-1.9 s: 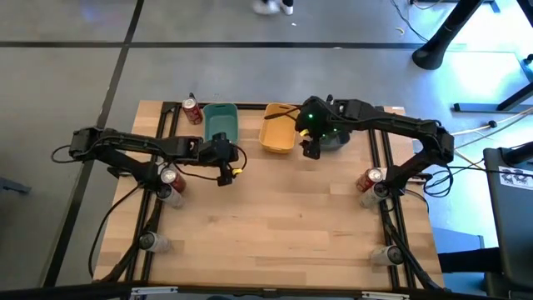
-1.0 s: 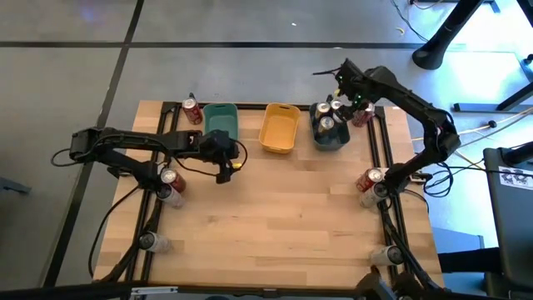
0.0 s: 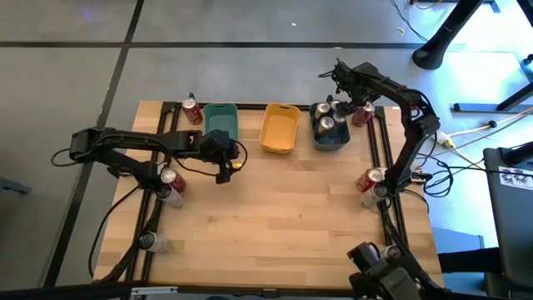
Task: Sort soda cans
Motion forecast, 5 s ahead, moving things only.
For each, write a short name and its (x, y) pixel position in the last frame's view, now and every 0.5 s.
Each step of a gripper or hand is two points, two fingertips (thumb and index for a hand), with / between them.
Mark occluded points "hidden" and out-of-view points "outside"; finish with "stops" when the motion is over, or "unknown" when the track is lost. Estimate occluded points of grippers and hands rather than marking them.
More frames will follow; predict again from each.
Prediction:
red soda can: (362, 115) (362, 115) (362, 116) (361, 118) (356, 120) (356, 118) (356, 117) (355, 101) (333, 93) (301, 106) (286, 116)
robot's right gripper: (355, 112)/(371, 103) (354, 115)/(370, 106) (351, 119)/(367, 110) (348, 121)/(362, 113) (351, 115)/(367, 106) (349, 119)/(365, 111) (351, 118)/(363, 111) (356, 100)/(370, 94) (331, 91)/(344, 84) (296, 104)/(306, 94) (287, 116)/(295, 107)

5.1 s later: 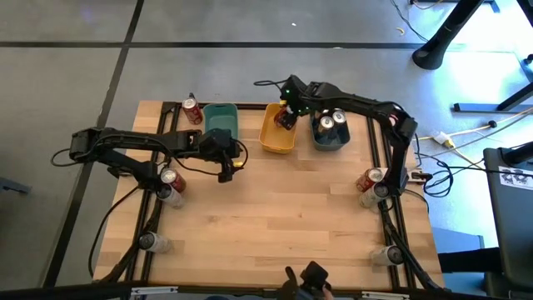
hand on the right: (316, 296)/(324, 287) (315, 287)/(326, 279) (313, 285)/(325, 278) (312, 283)/(326, 275) (312, 285)/(324, 275) (314, 287)/(326, 279) outside outside outside outside outside
robot's left gripper: (243, 152)/(243, 168) (243, 151)/(244, 167) (243, 151)/(244, 167) (243, 151)/(244, 167) (243, 152)/(244, 167) (242, 152)/(243, 168) (227, 126)/(233, 142) (193, 99)/(206, 108) (179, 98)/(193, 106) stops
robot's right gripper: (287, 116)/(295, 107) (290, 116)/(298, 105) (290, 118)/(298, 107) (290, 119)/(298, 106) (285, 117)/(296, 102) (289, 116)/(299, 101) (298, 123)/(307, 107) (284, 131)/(292, 113) (265, 155)/(270, 137) (252, 172)/(255, 154) (252, 177)/(255, 159)

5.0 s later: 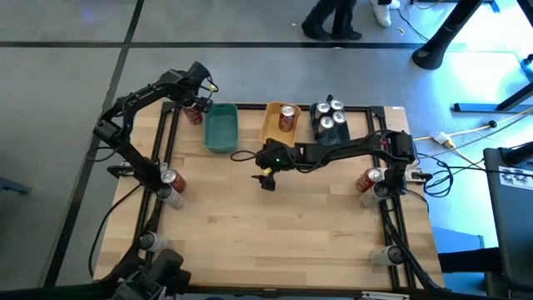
red soda can: (192, 112) (192, 112) (194, 117) (194, 117) (194, 117) (193, 113) (196, 107) (221, 115) (237, 139) (241, 145) (248, 149)
robot's left gripper: (182, 100)/(197, 106) (185, 103)/(198, 108) (186, 110)/(200, 115) (187, 108)/(200, 114) (188, 109)/(199, 115) (182, 104)/(194, 111) (179, 92)/(192, 99) (209, 103)/(215, 115) (228, 128)/(231, 142) (239, 129)/(241, 144) (250, 132)/(252, 145)
robot's right gripper: (252, 177)/(255, 159) (253, 177)/(255, 159) (252, 177)/(255, 158) (252, 177)/(255, 158) (252, 177)/(255, 158) (254, 173)/(258, 155) (271, 157)/(277, 138) (271, 153)/(277, 134) (258, 162)/(262, 145) (255, 155)/(255, 154) (267, 152)/(267, 150)

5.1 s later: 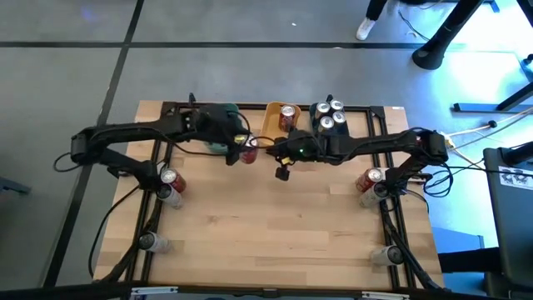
red soda can: (249, 150) (255, 155) (255, 161) (255, 163) (255, 163) (255, 163) (260, 149) (267, 132) (271, 123) stops
robot's left gripper: (251, 134)/(253, 147) (258, 140)/(260, 152) (258, 149)/(260, 161) (256, 150)/(258, 163) (256, 147)/(259, 163) (255, 153)/(258, 168) (256, 147)/(259, 161) (264, 113)/(270, 127) (272, 117)/(278, 129) stops
robot's right gripper: (267, 153)/(267, 151) (271, 156)/(271, 155) (271, 157)/(272, 156) (270, 157)/(270, 155) (270, 157)/(270, 156) (270, 158)/(271, 156) (273, 159)/(273, 157) (286, 151)/(286, 149) (290, 150)/(290, 149) (284, 156)/(285, 155) (284, 157)/(284, 155)

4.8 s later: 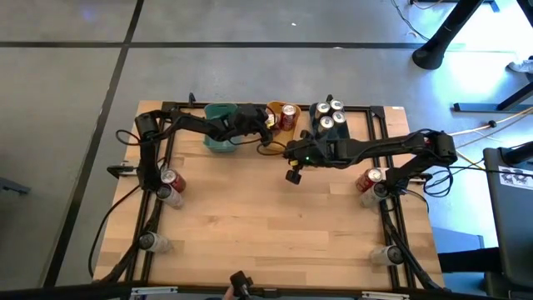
red soda can: (173, 180) (173, 180) (173, 180) (173, 180) (173, 180) (173, 180) (173, 180) (173, 180) (174, 181) (185, 179) (207, 173)
robot's left gripper: (270, 115)/(278, 128) (270, 115)/(277, 128) (265, 116)/(272, 129) (257, 124)/(262, 140) (226, 141)/(230, 158) (180, 149)/(190, 163) (176, 162)/(186, 176) (168, 169)/(178, 183) (169, 170)/(178, 185) (174, 170)/(180, 183) (211, 155)/(216, 168)
robot's right gripper: (284, 157)/(284, 155) (284, 157)/(284, 155) (284, 157)/(285, 155) (284, 157)/(284, 155) (282, 160)/(283, 158) (278, 160)/(280, 155) stops

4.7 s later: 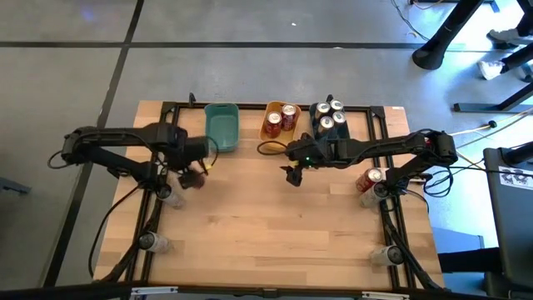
red soda can: (192, 178) (216, 169) (240, 161) (262, 146) (282, 130) (287, 127) stops
robot's left gripper: (183, 166)/(189, 179) (221, 153)/(225, 167) (242, 144)/(245, 158) (257, 131)/(261, 145) (282, 115)/(287, 130) (284, 114)/(289, 127) (286, 114)/(291, 127) (286, 113)/(291, 128) (286, 112)/(292, 128) (260, 119)/(265, 137) (255, 143)/(258, 160)
robot's right gripper: (281, 167)/(287, 153) (266, 160)/(268, 153) (255, 164)/(255, 163) (287, 148)/(287, 148) (303, 141)/(303, 140) (304, 141)/(304, 141) (302, 144)/(302, 143) (298, 149)/(298, 149) (298, 149)/(298, 149) (303, 149)/(304, 149) (302, 154)/(302, 154)

